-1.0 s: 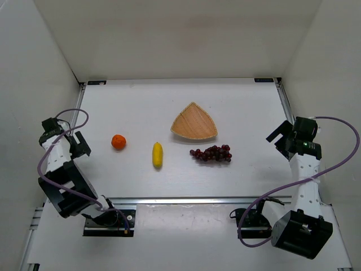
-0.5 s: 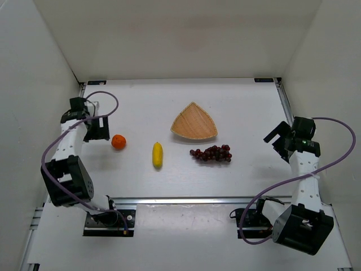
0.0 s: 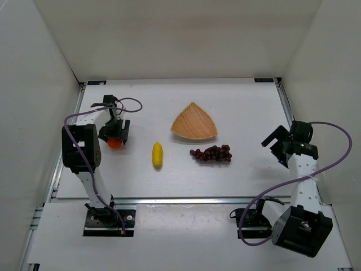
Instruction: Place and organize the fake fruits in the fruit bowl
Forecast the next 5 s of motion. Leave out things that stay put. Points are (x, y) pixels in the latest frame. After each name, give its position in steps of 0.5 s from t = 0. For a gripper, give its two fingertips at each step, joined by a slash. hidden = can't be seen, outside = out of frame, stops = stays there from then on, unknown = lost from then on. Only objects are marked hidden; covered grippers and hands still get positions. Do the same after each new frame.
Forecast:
orange fake fruit: (115, 141) (129, 122) (190, 114) hidden hidden (198, 117) hidden (202, 122) (202, 123) hidden (202, 121)
yellow fake banana: (157, 155) (157, 155) (157, 155) (157, 155) (157, 155) (159, 157) (183, 133) (185, 118) (190, 123) stops
robot's left gripper: (108, 142)/(125, 143) (120, 125)/(133, 130) (188, 106)/(197, 116) (180, 101)/(193, 113) (76, 113)/(98, 113) (73, 133)/(96, 131) (78, 136)/(100, 135) (79, 139)/(101, 138) stops
robot's right gripper: (264, 145)/(279, 160) (263, 144)/(278, 159) (258, 145)/(273, 158) (215, 150)/(233, 148) (149, 142)/(166, 139) (157, 156)/(163, 155) (176, 133)/(184, 135) (183, 115)/(191, 116) (189, 130)/(206, 122) (205, 157)/(216, 142) (204, 158)/(212, 147)

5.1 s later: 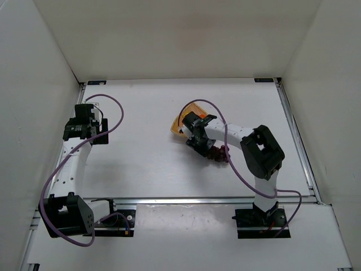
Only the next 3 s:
dark red grape bunch: (212, 152) (208, 144) (202, 118) (197, 121) stops
robot's right gripper: (205, 155)/(209, 149) (200, 141)/(204, 137) (192, 108)/(197, 107) (181, 114)/(194, 112) (234, 102)/(253, 107) (258, 141)/(273, 154) (257, 142)/(272, 155)

